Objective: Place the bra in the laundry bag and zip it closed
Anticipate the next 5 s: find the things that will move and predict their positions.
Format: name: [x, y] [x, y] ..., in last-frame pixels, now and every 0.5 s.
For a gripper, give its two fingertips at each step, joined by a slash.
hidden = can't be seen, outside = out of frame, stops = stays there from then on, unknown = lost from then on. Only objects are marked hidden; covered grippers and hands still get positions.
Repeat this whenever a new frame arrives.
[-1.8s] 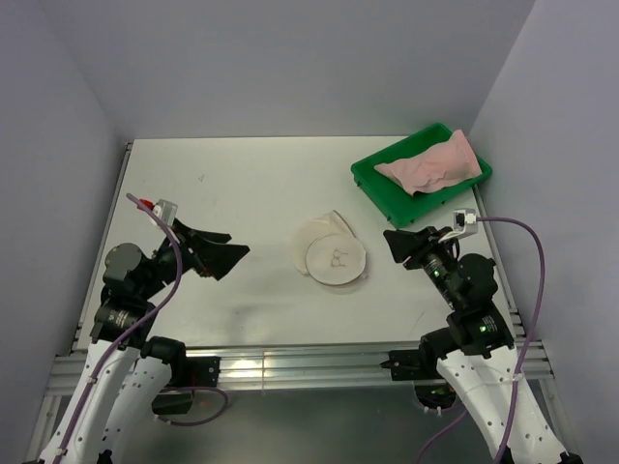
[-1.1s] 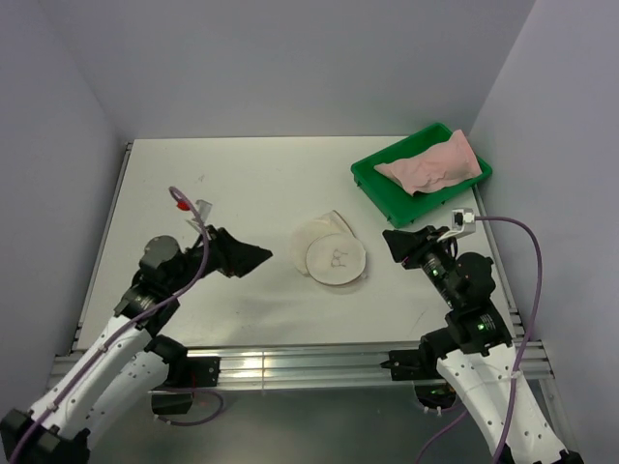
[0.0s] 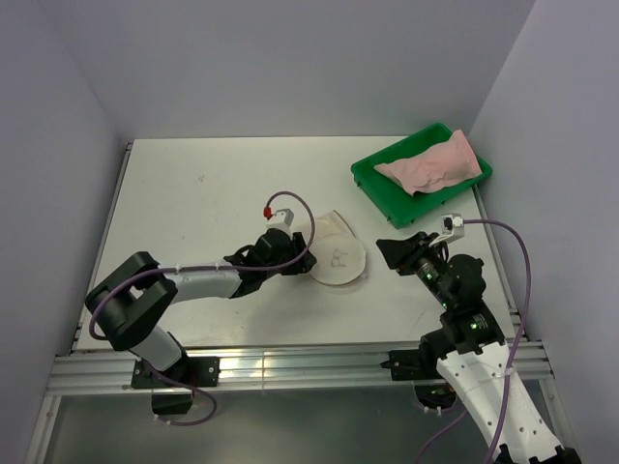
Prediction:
white mesh laundry bag: [330, 250] [331, 250] [333, 250] [327, 221] [327, 247] [327, 277] [300, 283] [255, 274] [254, 277] [266, 287] [274, 289]
robot's left gripper: [302, 260]/[315, 259] [304, 262]/[316, 261] [312, 257]/[312, 257] [319, 192]/[319, 192] [297, 220]/[297, 220] [302, 249]/[302, 249] [290, 235]/[292, 239] [151, 155]/[189, 163] [218, 179]/[251, 185] [238, 233]/[264, 235] [231, 260]/[254, 260]
robot's right gripper: [378, 240]/[384, 240] [377, 240]/[384, 241] [376, 242]/[382, 243] [368, 237]/[384, 236] [356, 238]/[368, 217] [315, 241]/[322, 210] [301, 249]/[301, 249] [236, 227]/[236, 227] [276, 227]/[276, 227] [307, 232]/[312, 234] [325, 215]/[342, 219]

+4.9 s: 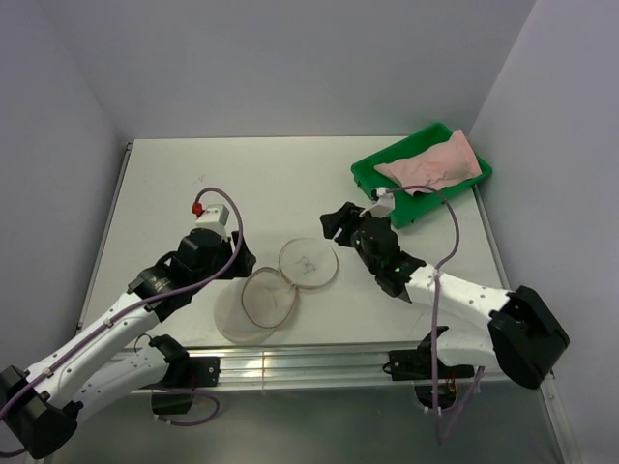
white mesh laundry bag: [274, 289] [274, 289] [281, 280] [288, 268] stops
pink bra: [433, 166] [433, 166] [433, 166] [433, 166] [433, 166] [433, 166] [433, 166] [420, 148] [386, 147] [334, 185] [312, 208]
robot's left gripper: [232, 258]/[254, 258] [247, 272]/[258, 272] [261, 269]/[261, 269] [259, 235]/[278, 238] [248, 217]/[274, 224] [251, 245]/[274, 257] [250, 244]/[272, 255] [246, 241]/[269, 251] [247, 234]/[270, 244] [274, 223]/[294, 239] [268, 214]/[295, 227]
robot's right gripper: [322, 216]/[339, 220] [338, 233]/[355, 235] [339, 236]/[355, 237] [360, 223]/[374, 226] [394, 185]/[406, 187] [395, 180]/[409, 179] [394, 182]/[407, 179] [402, 174]/[402, 174] [397, 128]/[397, 128] [334, 180]/[334, 180] [323, 183]/[323, 183]

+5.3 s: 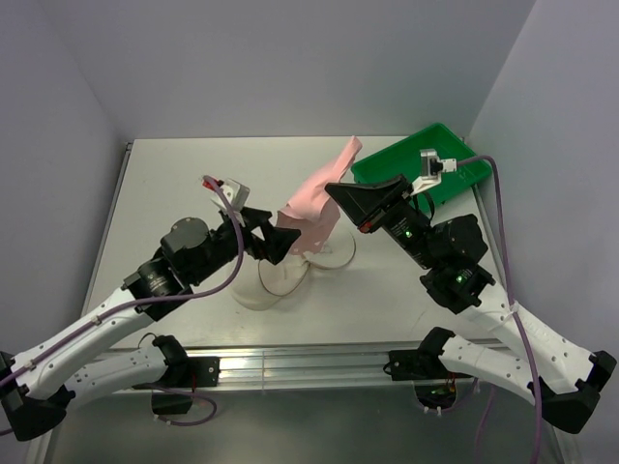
pink bra: [316, 203] [317, 203] [315, 198] [304, 204] [313, 252] [296, 286] [296, 294] [299, 301] [304, 304] [305, 294] [304, 285]
robot's left gripper: [272, 214]/[300, 230] [300, 217]/[303, 219] [296, 211]/[296, 211] [294, 200]/[294, 200] [305, 246]/[305, 246] [283, 283]/[283, 283] [287, 291]/[287, 291] [287, 290]/[287, 290] [282, 269]/[284, 301] [257, 249]/[270, 278] [275, 242]/[281, 250]
robot's right gripper: [327, 183]/[327, 183] [327, 187]/[327, 187] [333, 211]/[334, 209] [336, 256]/[353, 243] [326, 255]/[345, 225] [329, 278]/[332, 231] [306, 289]/[298, 249] [305, 308]/[297, 278] [302, 292]/[301, 290] [302, 273]/[302, 271] [301, 270]/[302, 268]

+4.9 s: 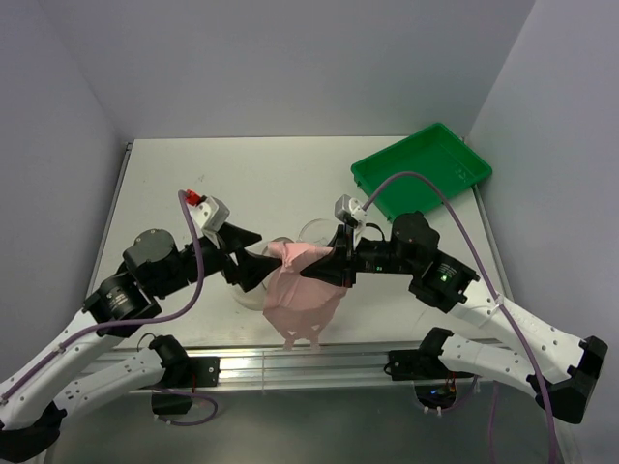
white mesh laundry bag: [289, 264] [289, 264] [289, 264] [289, 264] [289, 264] [290, 263] [290, 263] [282, 268] [276, 270] [288, 270] [287, 272]
pink bra: [303, 291] [307, 268] [322, 227] [325, 204] [322, 215] [309, 234] [301, 258] [293, 265] [285, 273] [293, 270] [290, 277]
robot's left gripper: [262, 237]/[282, 259] [267, 240]/[267, 240] [246, 243]/[267, 244] [251, 256]/[266, 256] [262, 259]/[262, 259] [265, 250]/[265, 250] [265, 246]/[265, 246] [272, 248]/[272, 248] [269, 249]/[269, 249] [289, 236]/[289, 236] [274, 262]/[274, 262]
robot's right gripper: [301, 270]/[301, 268] [310, 252]/[311, 251] [331, 217]/[333, 216] [336, 194]/[338, 194] [334, 203]/[335, 203] [319, 223]/[321, 223] [310, 250]/[312, 250] [282, 255]/[283, 255] [273, 266]/[274, 266] [292, 257]/[293, 257] [281, 265]/[283, 264]

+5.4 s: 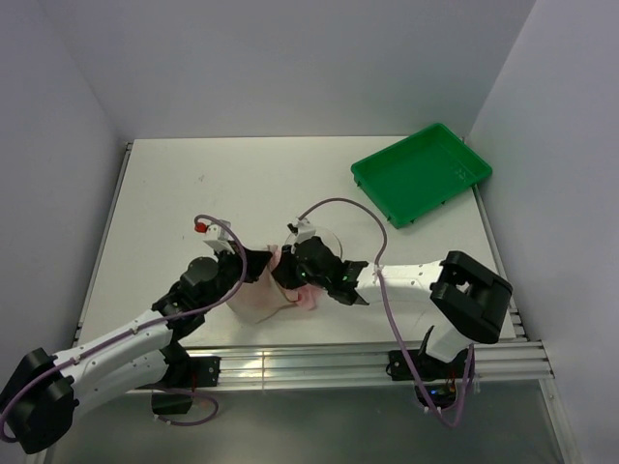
white mesh laundry bag: [284, 274] [284, 272] [284, 272] [284, 272] [287, 270] [299, 256] [304, 250] [306, 242] [297, 264] [298, 278] [300, 280]
pink bra: [285, 283] [286, 282] [286, 280] [286, 280] [289, 280] [299, 267] [306, 261] [312, 252] [300, 275] [296, 285] [296, 285]
robot's left gripper: [270, 252]/[270, 252] [268, 256]/[268, 256] [268, 258]/[268, 258] [267, 258]/[267, 258] [267, 259]/[267, 259] [269, 240]/[269, 240] [268, 244]/[268, 244] [278, 240]/[278, 240] [273, 256]/[273, 256] stops
robot's right gripper: [273, 274]/[274, 274] [275, 266]/[302, 259] [327, 242]/[340, 242] [335, 254]/[351, 254] [342, 250]/[342, 250] [357, 220]/[357, 220] [356, 235]/[356, 235] [336, 218]/[336, 218] [349, 249]/[349, 249] [325, 263]/[348, 256] [314, 305]/[330, 302]

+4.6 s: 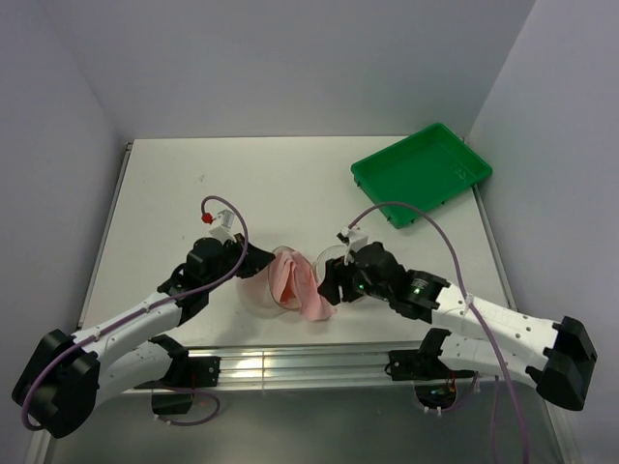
white mesh laundry bag: [300, 279] [300, 280] [300, 278] [297, 271] [294, 267] [290, 263] [291, 266] [291, 266] [293, 264] [307, 272] [310, 275]
pink bra: [297, 285] [295, 285] [293, 279] [285, 274] [279, 270] [272, 266] [276, 271] [278, 272] [281, 273] [305, 280] [311, 287]
robot's left gripper: [273, 255]/[273, 255] [274, 256]/[274, 256] [276, 255]/[276, 255] [278, 257]/[278, 257] [277, 256]/[277, 256] [278, 252]/[278, 252] [273, 253]/[273, 253] [272, 253]/[272, 253] [271, 253]/[271, 253] [284, 261]/[284, 261] [287, 262]/[287, 262]
robot's right gripper: [319, 289]/[336, 281] [311, 306]/[317, 305] [306, 283]/[306, 283] [286, 285]/[286, 285] [282, 277]/[282, 277] [272, 275]/[272, 275] [282, 281]/[306, 280] [332, 295]/[355, 297] [345, 287]/[345, 287] [357, 260]/[381, 262] [300, 267]/[303, 267]

